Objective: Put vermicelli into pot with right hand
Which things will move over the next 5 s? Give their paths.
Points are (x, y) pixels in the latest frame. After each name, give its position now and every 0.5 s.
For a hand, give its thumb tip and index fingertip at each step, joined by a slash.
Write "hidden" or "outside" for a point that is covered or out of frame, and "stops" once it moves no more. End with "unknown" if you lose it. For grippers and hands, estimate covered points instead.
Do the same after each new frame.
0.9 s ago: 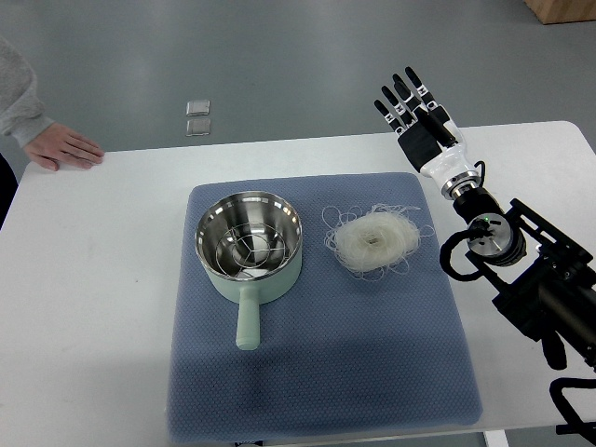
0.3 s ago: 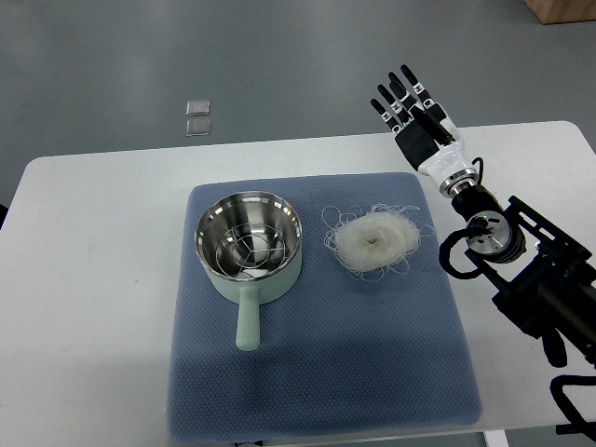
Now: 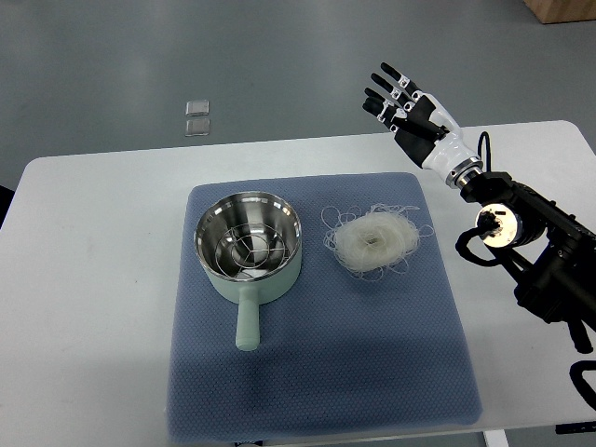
white vermicelli bundle: (375, 240) (375, 240) (375, 240) (376, 232) (378, 188) (379, 145) (358, 114) (259, 138) (247, 170) (245, 200) (250, 226)
black and white robot hand: (394, 121)/(383, 64) (391, 181)/(357, 133) (393, 226)/(349, 185) (397, 245)/(350, 209) (394, 201)/(352, 162) (392, 158)/(353, 114) (367, 127)/(331, 81) (268, 152)/(231, 106) (254, 183)/(223, 140) (250, 212)/(225, 171) (261, 237)/(226, 201)

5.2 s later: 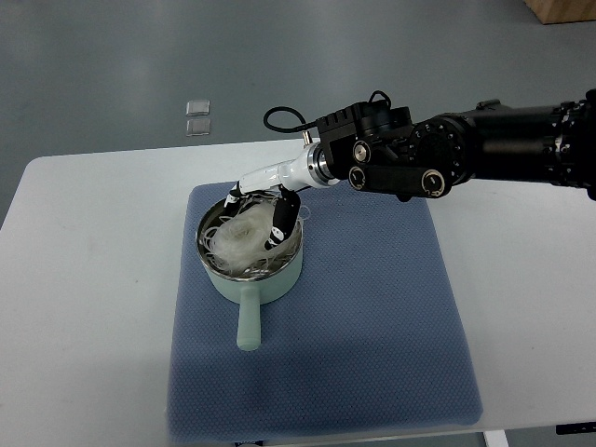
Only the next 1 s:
black and white robot hand: (267, 247)/(224, 214) (260, 187)/(217, 123) (347, 105)/(327, 40)

